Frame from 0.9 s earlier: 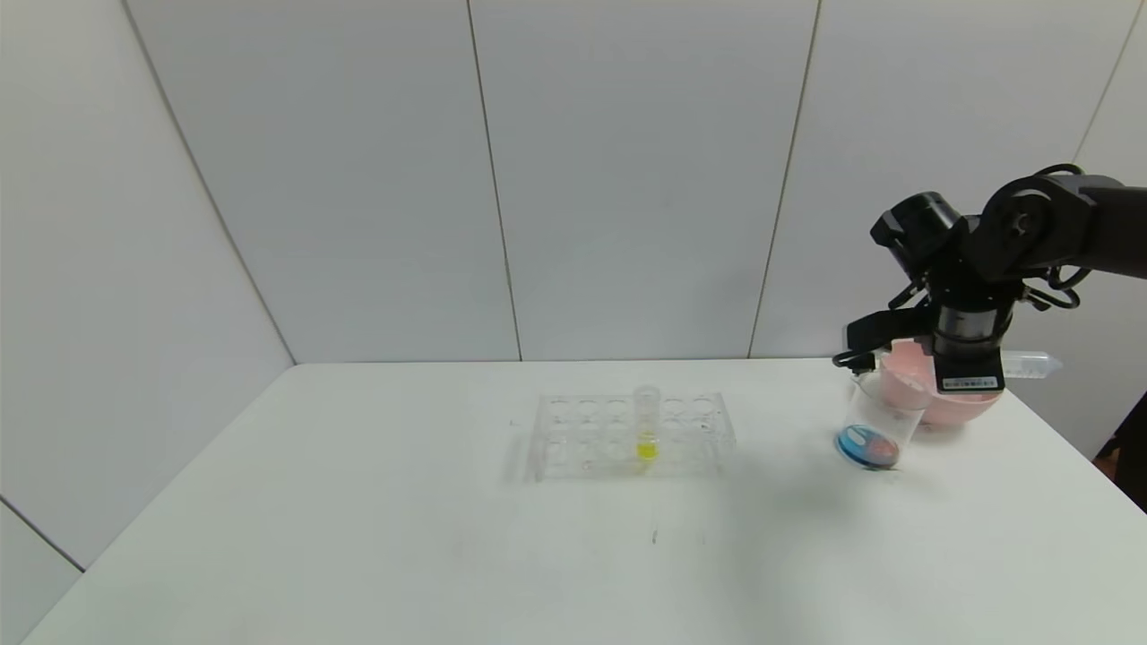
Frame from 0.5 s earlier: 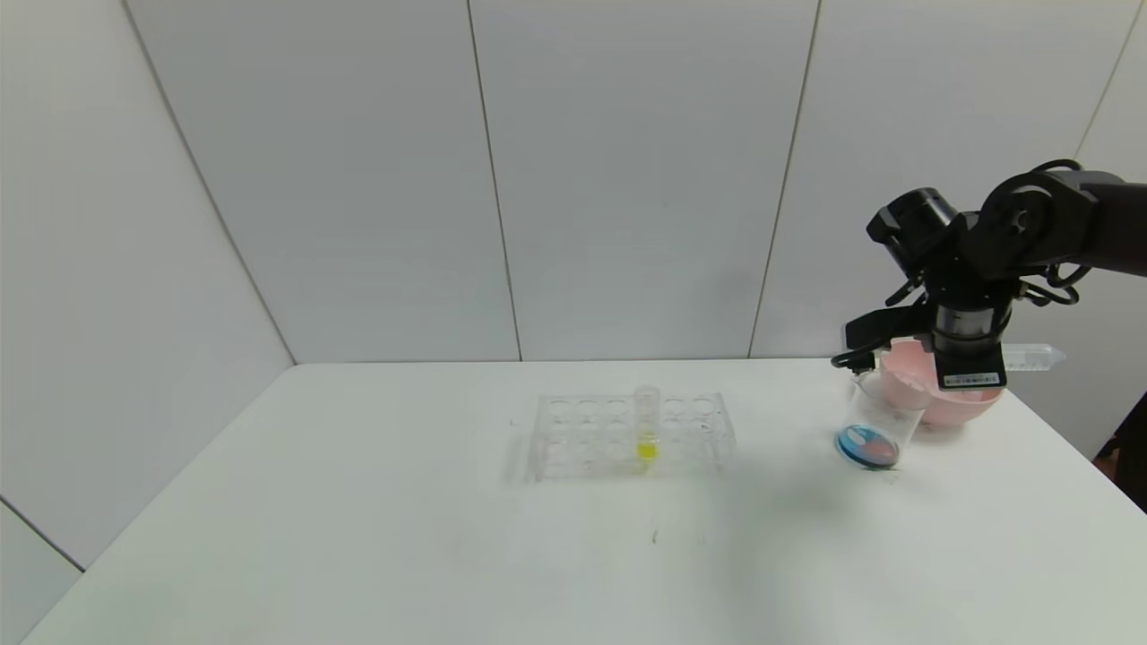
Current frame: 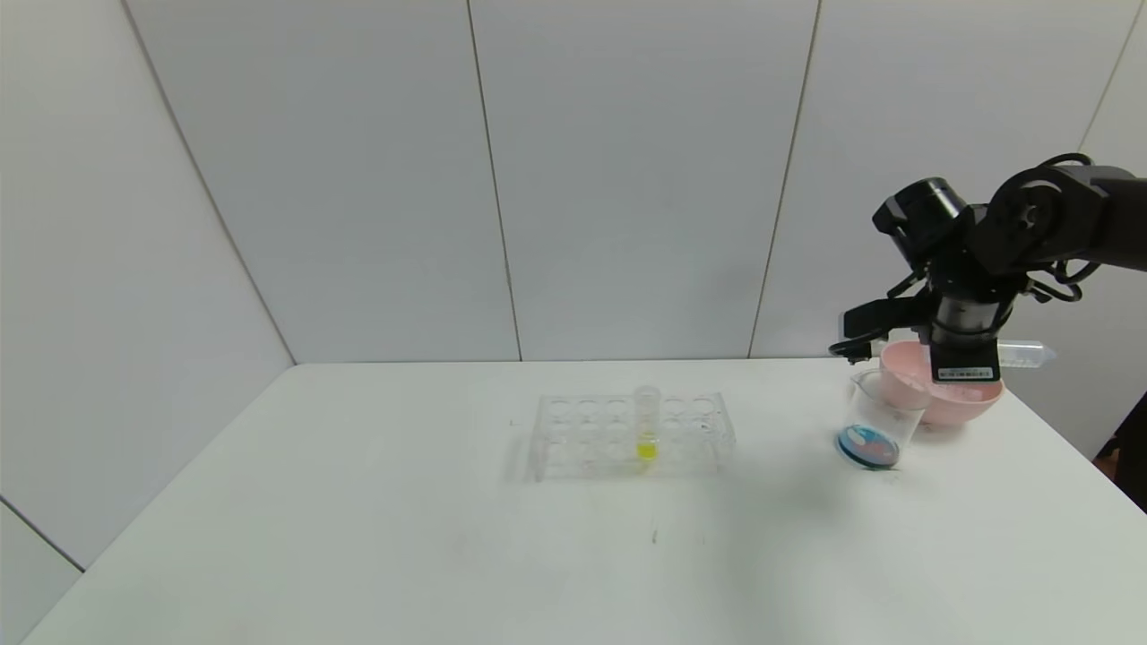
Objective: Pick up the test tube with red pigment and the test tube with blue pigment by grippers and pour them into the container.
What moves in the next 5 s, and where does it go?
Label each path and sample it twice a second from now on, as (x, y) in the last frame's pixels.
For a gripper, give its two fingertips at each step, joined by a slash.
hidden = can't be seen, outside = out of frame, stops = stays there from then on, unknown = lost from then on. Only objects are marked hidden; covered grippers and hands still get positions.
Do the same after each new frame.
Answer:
clear plastic test tube: (966, 353) (932, 356) (881, 322) (894, 307) (930, 340) (948, 337) (959, 321) (952, 338) (942, 360) (935, 378) (935, 378)
robot's right gripper: (956, 365)/(954, 344) (910, 361)/(917, 343) (856, 306)/(871, 296) (878, 282)/(897, 279) (925, 314)/(945, 311) (947, 307)/(968, 305) (960, 290)/(980, 289) (950, 310)/(968, 310) (938, 312)/(982, 313) (885, 315)/(944, 313) (832, 304)/(901, 300)

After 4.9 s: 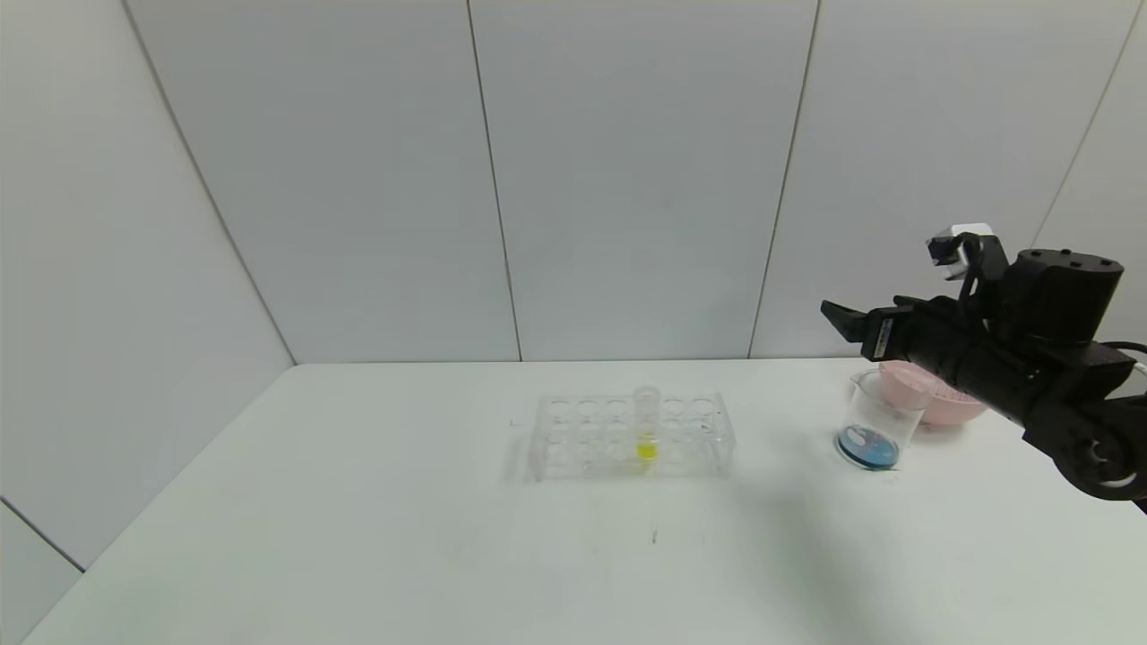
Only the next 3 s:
robot's right gripper: (832, 306)/(900, 302) (883, 283)/(966, 276) (1044, 311)/(1145, 299) outside outside stops

